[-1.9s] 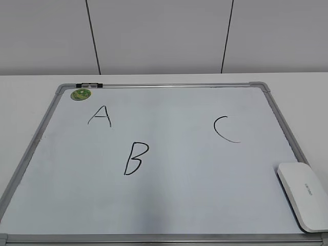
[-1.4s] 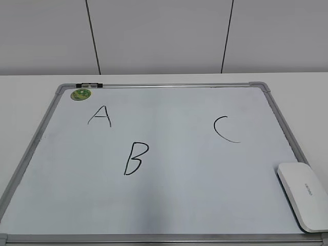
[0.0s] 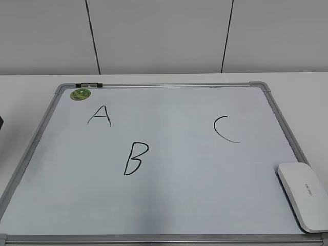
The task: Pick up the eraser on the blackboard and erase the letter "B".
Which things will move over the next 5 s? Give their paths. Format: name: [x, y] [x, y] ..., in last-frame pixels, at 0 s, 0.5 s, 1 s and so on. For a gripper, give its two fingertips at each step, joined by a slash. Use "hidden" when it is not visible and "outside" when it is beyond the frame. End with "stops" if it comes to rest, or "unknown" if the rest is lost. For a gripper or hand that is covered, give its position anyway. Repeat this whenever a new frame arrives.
robot's left gripper: outside/[22, 109] [17, 116]/[45, 117] [19, 113]/[41, 112] [34, 120]/[52, 120] [38, 127]/[53, 127] [40, 133]/[54, 132] [43, 134]/[53, 133] [45, 134]/[51, 133] [46, 134]/[51, 134] [49, 134]/[52, 134] [51, 134]/[52, 133]

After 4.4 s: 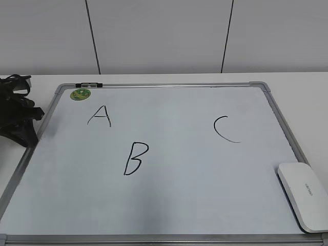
robot's right gripper: outside outside outside outside outside outside outside outside [312, 195]/outside [295, 200]/outside [289, 194]/[325, 189]

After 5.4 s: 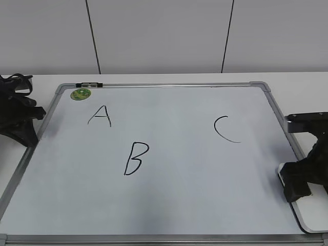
white board eraser: [306, 197] [306, 197] [306, 197] [308, 172] [265, 132] [228, 131] [196, 138] [164, 145] [151, 154] [116, 179] [124, 172]
robot's right gripper: [290, 199]/[325, 195] [289, 202]/[323, 199] [293, 205]/[321, 202] [297, 184]/[326, 180] [257, 132]/[284, 129] [176, 139]/[198, 129] [156, 150]/[174, 138] [153, 150]/[169, 137] [144, 158]/[160, 143] [101, 196]/[119, 173] [118, 181]/[134, 160]

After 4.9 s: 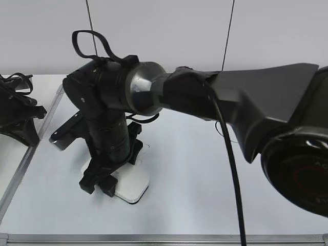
white board eraser: [116, 178] [148, 154] [170, 142] [170, 119] [202, 90] [261, 83] [289, 119] [291, 126] [285, 135] [282, 137] [282, 137]
robot's right gripper: [110, 188]/[126, 166] [141, 162]/[157, 145] [165, 147]/[180, 132] [161, 131]/[177, 117] [184, 95]/[202, 84] [250, 83]/[272, 78] [275, 125]/[300, 123] [276, 125]/[302, 125] [270, 135]/[295, 135] [268, 140]/[295, 140] [280, 122]/[311, 119]

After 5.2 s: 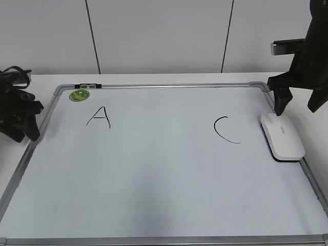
robot's left gripper: [44, 130]/[56, 129] [29, 89]/[48, 87] outside/[11, 17] outside outside outside stops
robot's right gripper: [280, 114]/[310, 111] [289, 79]/[319, 76] [324, 30]/outside outside outside outside stops

